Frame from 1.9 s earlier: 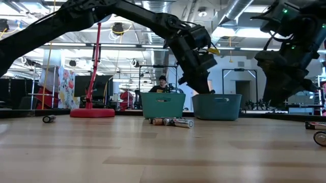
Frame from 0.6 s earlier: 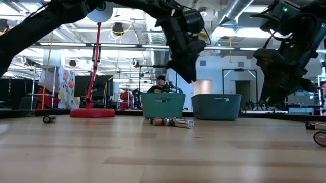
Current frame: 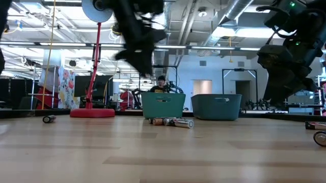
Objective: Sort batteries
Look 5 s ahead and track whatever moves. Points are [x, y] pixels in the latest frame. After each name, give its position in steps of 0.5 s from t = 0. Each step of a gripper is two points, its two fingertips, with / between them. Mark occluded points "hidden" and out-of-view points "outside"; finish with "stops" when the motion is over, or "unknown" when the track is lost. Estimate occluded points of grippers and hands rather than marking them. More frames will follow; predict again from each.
black battery: [49, 119] [49, 119] [49, 119] [48, 119] [48, 119] [117, 88] [185, 56] [208, 80] [206, 89] hidden hidden
robot's left gripper: [146, 78]/[151, 76] [92, 87]/[98, 84] [55, 93]/[65, 93] [39, 118]/[50, 118] [48, 124]/[51, 124] [141, 69]/[142, 68] [188, 58]/[189, 57] [208, 82]/[210, 81] [205, 91]/[207, 90] [207, 91]/[209, 90] [206, 99]/[208, 99]

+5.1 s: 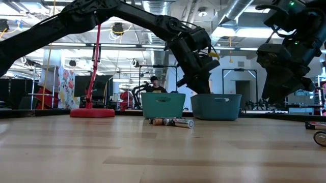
silver and black battery: [319, 126] [319, 126] [319, 126] [319, 126] [317, 126] [307, 124] [270, 100] [203, 63] [166, 79] hidden hidden
robot's left gripper: [207, 99]/[209, 98] [204, 99]/[209, 98] [198, 75]/[203, 72] [193, 63]/[198, 60] [189, 68]/[194, 65] [148, 75]/[153, 70] [93, 86]/[94, 81] [72, 98]/[68, 96] [74, 98]/[70, 96] [72, 98]/[68, 97] [75, 98]/[71, 97]
robot's right gripper: [263, 97]/[269, 103] [263, 97]/[269, 102] [280, 84]/[284, 89] outside outside [318, 137]/[319, 136] [286, 104]/[286, 104] [201, 58]/[202, 58] [165, 86]/[165, 86] [166, 113]/[167, 113] [164, 112]/[167, 112]

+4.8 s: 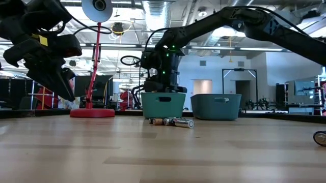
robot's left gripper: [74, 98]/[69, 97] [76, 98]/[72, 97] [77, 97]/[73, 96] [64, 85]/[62, 81] [36, 80]/[32, 75] outside outside outside outside outside outside
robot's right gripper: [164, 112]/[167, 112] [163, 112]/[167, 112] [163, 89]/[167, 90] [180, 57]/[183, 57] [236, 58]/[239, 61] [275, 67]/[277, 71] [270, 60]/[272, 66] [270, 60]/[272, 66] [269, 60]/[272, 66] stops

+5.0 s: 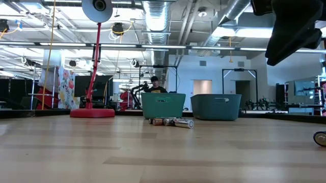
black battery: hidden hidden hidden hidden hidden hidden hidden [116, 63] [156, 63] [197, 74] hidden
robot's left gripper: outside outside outside outside outside outside outside [122, 64]/[123, 64] [160, 63]/[160, 62] [202, 72]/[202, 72] [216, 91]/[217, 91]
robot's right gripper: [269, 57]/[271, 64] [269, 57]/[271, 63] [268, 57]/[271, 63] [265, 56]/[268, 63] [265, 56]/[268, 63] [265, 56]/[268, 63] [264, 57]/[266, 63] [256, 53]/[259, 61] [243, 59]/[249, 66] [234, 69]/[242, 74] [238, 68]/[246, 73]

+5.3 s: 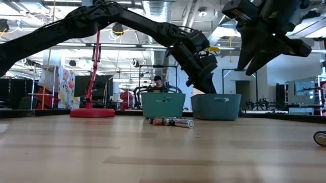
robot's left gripper: [213, 97]/[215, 96] [210, 98]/[213, 97] [201, 95]/[206, 93] [176, 52]/[180, 49] [112, 67]/[115, 65] [10, 98]/[9, 99] outside outside outside [56, 115]/[55, 115] [155, 64]/[156, 64]
robot's right gripper: [239, 69]/[248, 74] [241, 70]/[249, 74] [244, 69]/[253, 74] [250, 67]/[258, 72] [250, 67]/[256, 71] [246, 68]/[251, 72] [244, 66]/[250, 71] [238, 61]/[244, 67] [237, 60]/[243, 66] [237, 61]/[243, 67] [230, 66]/[236, 71]

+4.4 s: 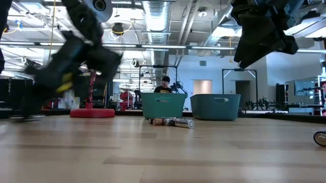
robot's left gripper: [24, 121]/[23, 121] [143, 69]/[144, 68] [169, 90]/[170, 89] [163, 106]/[164, 106] [165, 108]/[165, 108] [164, 108]/[165, 108] [162, 109]/[163, 109] [161, 109]/[164, 108] [159, 78]/[162, 76] [137, 66]/[140, 65] [87, 85]/[89, 82]
robot's right gripper: [237, 61]/[242, 67] [232, 65]/[238, 70] [226, 69]/[233, 73] [223, 70]/[230, 75] [221, 70]/[228, 74] [220, 69]/[228, 74] [220, 69]/[228, 74] [223, 68]/[230, 73] [232, 70]/[238, 74] stops

